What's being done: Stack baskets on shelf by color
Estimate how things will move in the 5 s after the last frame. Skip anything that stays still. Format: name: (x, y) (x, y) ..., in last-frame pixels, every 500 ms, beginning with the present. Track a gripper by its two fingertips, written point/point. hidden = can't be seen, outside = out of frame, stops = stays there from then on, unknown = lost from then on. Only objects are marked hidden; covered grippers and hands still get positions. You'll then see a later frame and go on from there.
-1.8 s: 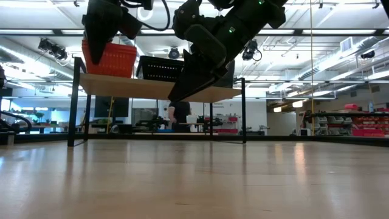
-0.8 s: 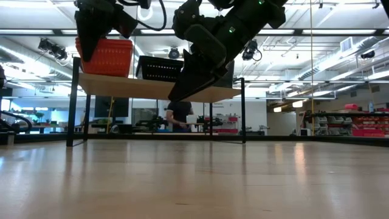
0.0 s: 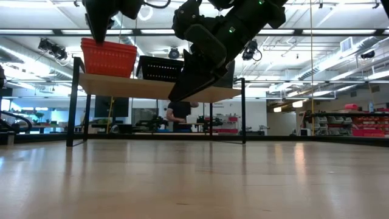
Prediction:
robot's left gripper: (99, 47)/(100, 44) (119, 10)/(119, 6) outside outside outside outside outside outside outside outside outside
robot's right gripper: (169, 89)/(173, 91) (168, 88)/(172, 90) (167, 86)/(170, 88) (163, 83)/(167, 85) (140, 48)/(143, 56) (140, 49)/(143, 56) (140, 47)/(143, 54) (140, 38)/(142, 47) (140, 38)/(142, 47) (140, 38)/(142, 47) (145, 44)/(147, 53)

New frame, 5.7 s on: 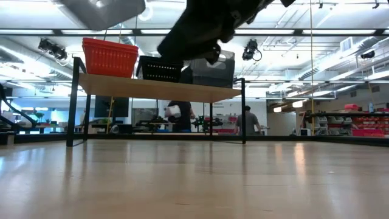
translucent gray basket: (102, 5) (135, 6) (161, 11) (180, 20) (194, 30) (205, 27) (200, 39) (200, 49) (202, 49) stops
robot's left gripper: outside outside (159, 2)/(159, 2) (193, 4)/(193, 3) (202, 20)/(202, 20) (214, 6)/(214, 6) (211, 26)/(211, 25) (209, 28)/(212, 27) (196, 1)/outside outside outside
robot's right gripper: (153, 35)/(156, 45) (175, 47)/(180, 53) (179, 30)/(182, 41) (175, 24)/(178, 36) (175, 25)/(178, 35) (174, 29)/(177, 39) (169, 27)/(172, 37) (166, 29)/(169, 38) (166, 37)/(169, 44) (164, 22)/(168, 28) outside

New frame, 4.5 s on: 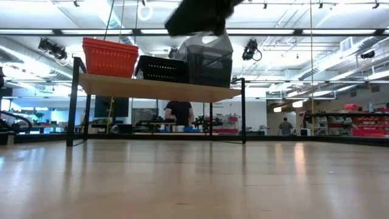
robot's right gripper: (164, 22)/(168, 28) outside outside outside outside outside (209, 6)/(207, 5) outside (195, 16)/(194, 15) (216, 25)/(215, 24) (221, 27)/(219, 26)

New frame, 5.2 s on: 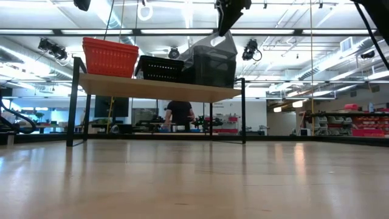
translucent gray basket: (208, 54) (208, 51) (205, 40) (204, 34) (203, 29) (205, 34) (208, 43) (210, 50) (211, 55) stops
robot's right gripper: (221, 28)/(219, 27) (215, 31)/(215, 31) (212, 21)/(212, 21) (213, 19)/(213, 19) (208, 6)/(208, 6) (213, 6)/(212, 6) (214, 18)/(214, 18) (215, 23)/(214, 24) (218, 26)/(217, 29) outside outside

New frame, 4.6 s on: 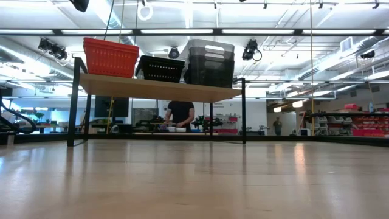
robot's left gripper: outside outside outside (78, 5)/(78, 5) outside outside outside outside outside outside outside
robot's right gripper: outside outside/(252, 6) (273, 20)/(272, 26) (278, 37)/(277, 43) outside/(282, 3) (287, 6)/(282, 13) (276, 12)/(273, 18) (274, 20)/(274, 21) (280, 24)/(280, 24) (282, 32)/(281, 32) (287, 46)/(287, 46)

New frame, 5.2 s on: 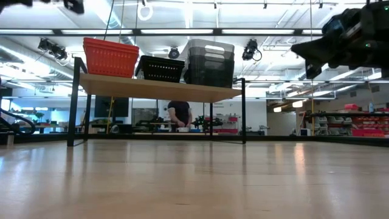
robot's left gripper: outside outside (79, 14)/(79, 14) (75, 13)/(75, 13) (83, 16)/(83, 16) (84, 13)/(84, 12) (78, 22)/(78, 22) (73, 17)/(72, 17) (74, 26)/(73, 25) (78, 39)/(77, 39) (80, 37)/(77, 36)
robot's right gripper: (291, 39)/(291, 39) (291, 44)/(291, 44) (290, 44)/(290, 44) (291, 34)/(290, 35) (289, 30)/(289, 30) (289, 20)/(289, 20) (297, 23)/(297, 23) (301, 23)/(301, 23) (301, 24)/(301, 25) (303, 38)/(302, 38) (303, 38)/(302, 38)

